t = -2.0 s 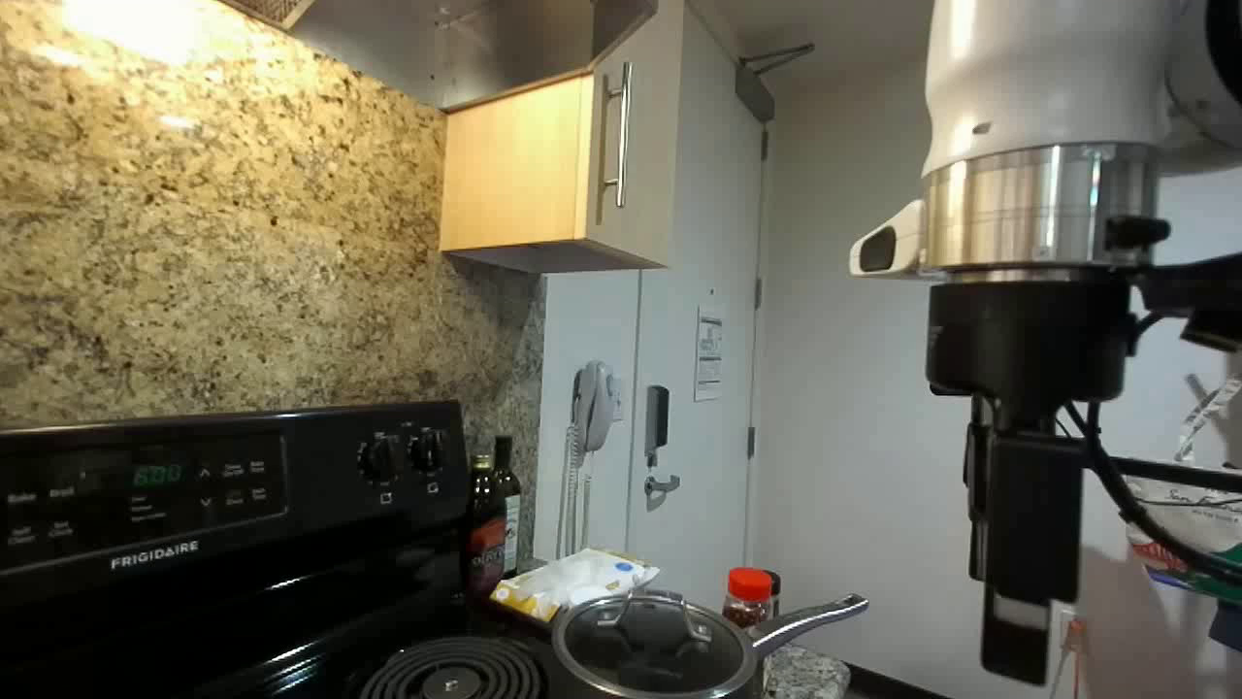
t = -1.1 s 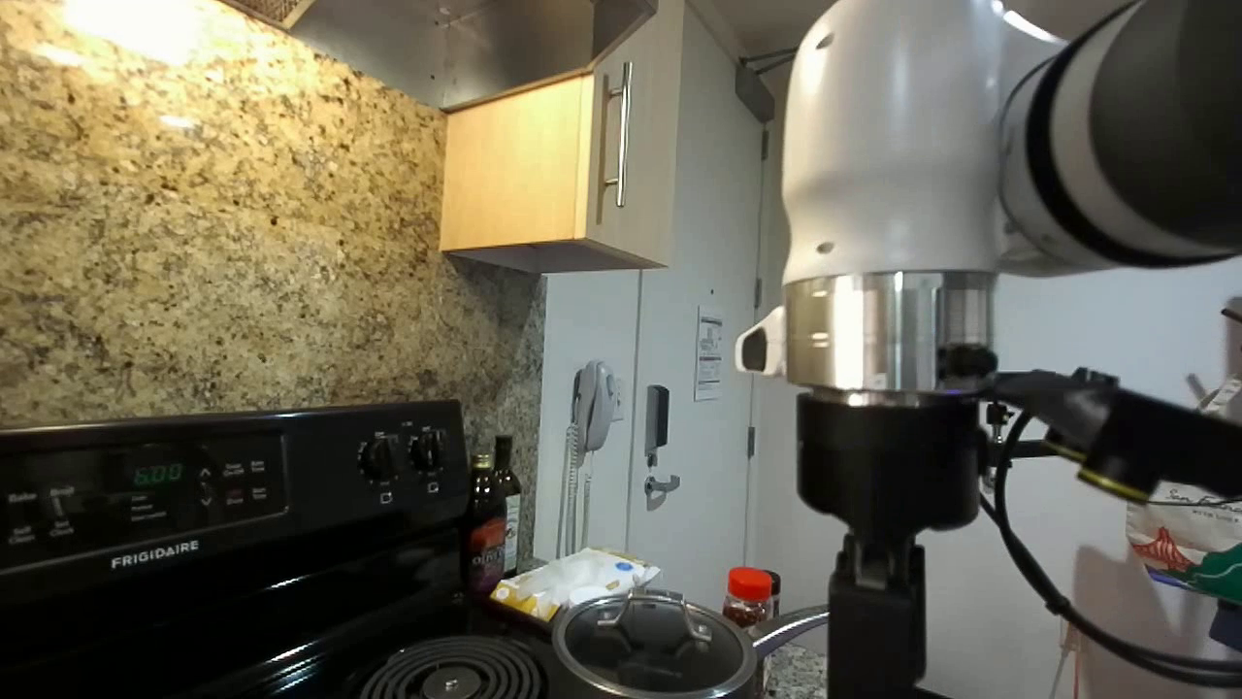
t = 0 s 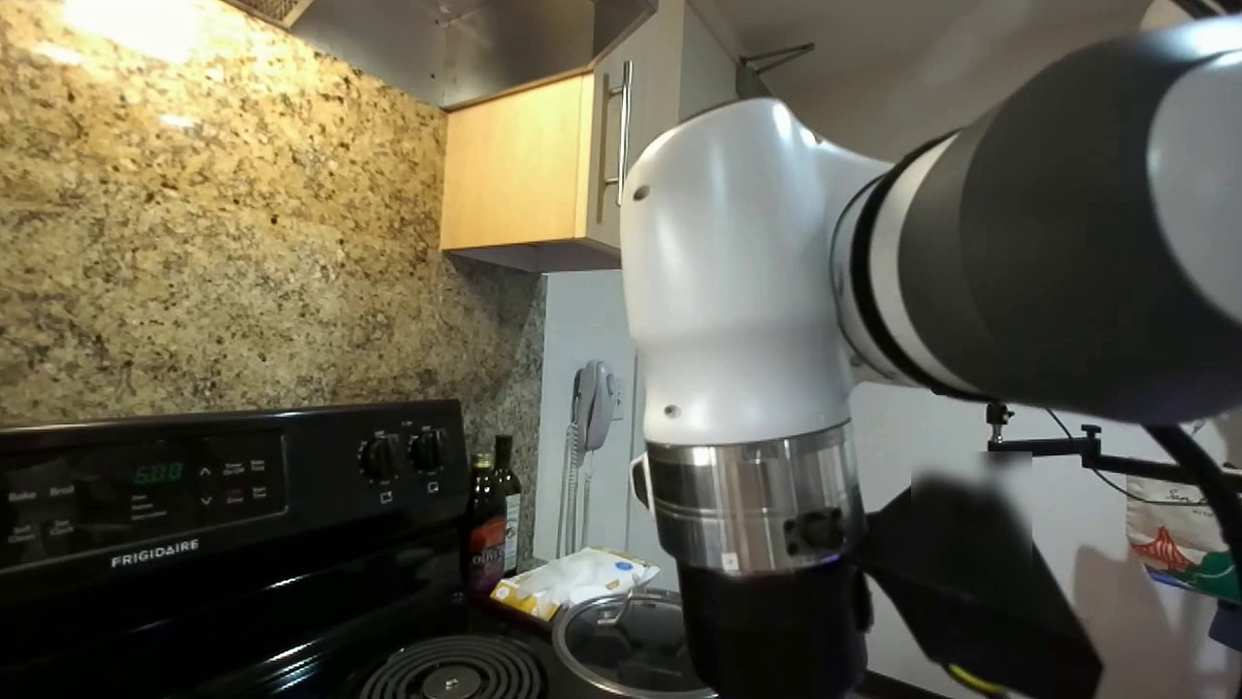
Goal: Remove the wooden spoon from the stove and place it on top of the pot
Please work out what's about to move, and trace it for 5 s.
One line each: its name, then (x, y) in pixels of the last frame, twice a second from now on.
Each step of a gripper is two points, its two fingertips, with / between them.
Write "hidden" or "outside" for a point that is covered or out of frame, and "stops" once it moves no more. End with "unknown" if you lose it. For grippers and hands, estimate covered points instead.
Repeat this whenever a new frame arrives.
wooden spoon: hidden hidden hidden hidden hidden hidden hidden (512, 693) (549, 673) (609, 623) (653, 576)
gripper: outside outside outside outside outside outside outside outside outside outside (675, 592)/(642, 586)

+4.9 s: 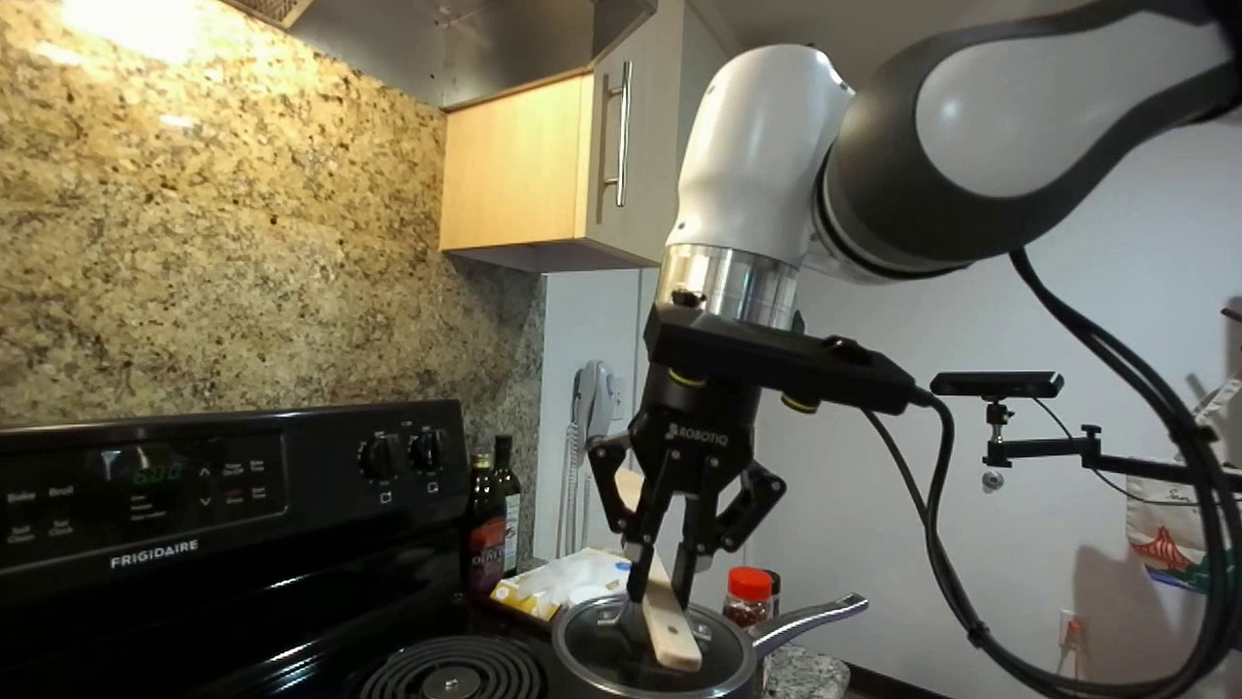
wooden spoon: (650, 577) (663, 573) (665, 586) (666, 601) (666, 610) (655, 595) (651, 589) hidden hidden hidden hidden
gripper: (673, 603)/(638, 598) (684, 601)/(650, 595) (702, 640)/(668, 635) (693, 645)/(659, 640) (679, 645)/(647, 641) (666, 632)/(634, 627) (685, 638)/(605, 625) (695, 629)/(585, 609) (680, 609)/(563, 584) (815, 560)/(685, 539) (992, 520)/(875, 519)

